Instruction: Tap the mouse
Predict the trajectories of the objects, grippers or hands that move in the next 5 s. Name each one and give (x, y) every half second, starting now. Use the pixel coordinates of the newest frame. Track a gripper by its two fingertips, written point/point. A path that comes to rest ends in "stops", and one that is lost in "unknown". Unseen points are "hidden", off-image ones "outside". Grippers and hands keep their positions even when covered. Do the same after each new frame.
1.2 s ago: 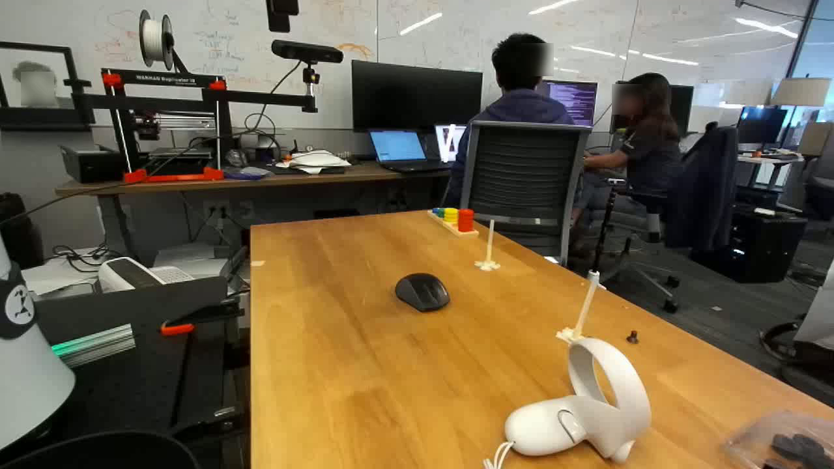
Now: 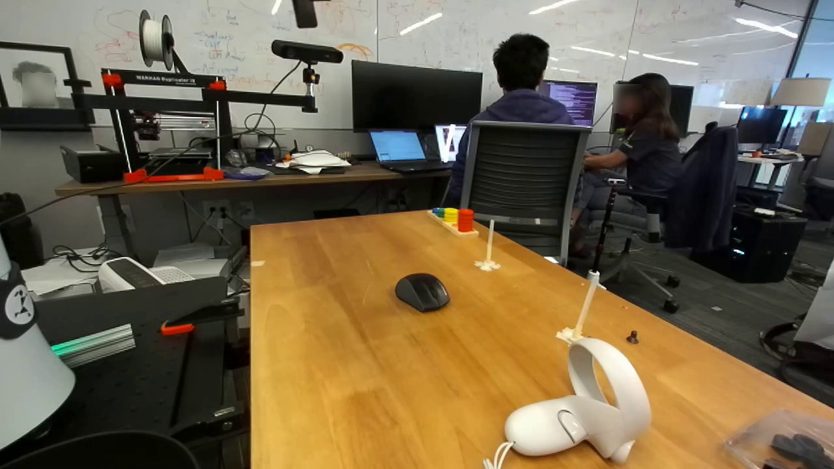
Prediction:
gripper: outside/(310, 27) (428, 33)/(402, 66) (452, 131)/(429, 141) (454, 198)/(436, 191) (459, 238)/(450, 233) (451, 264)/(451, 263) (440, 282)/(439, 282) (442, 280)/(442, 280) (447, 247)/(447, 247) (435, 191)/(435, 191) (434, 122)/(434, 123)

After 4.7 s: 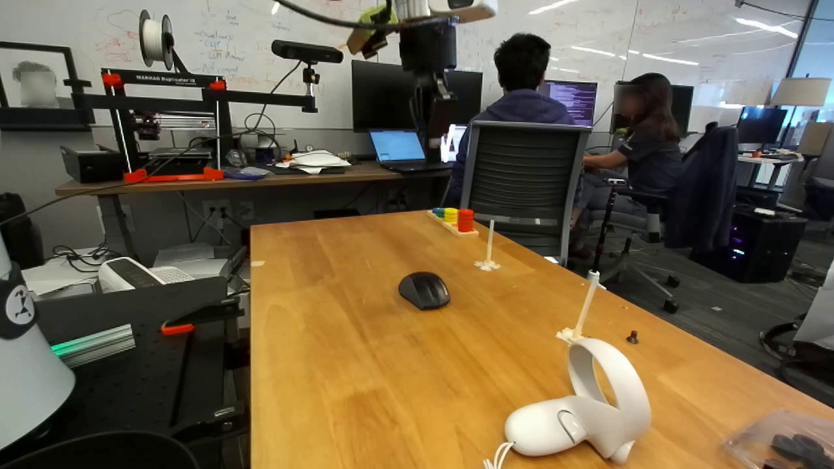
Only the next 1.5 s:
gripper: (435, 166)/(434, 166) (435, 109)/(434, 109) (438, 97)/(434, 98) (445, 89)/(424, 94)

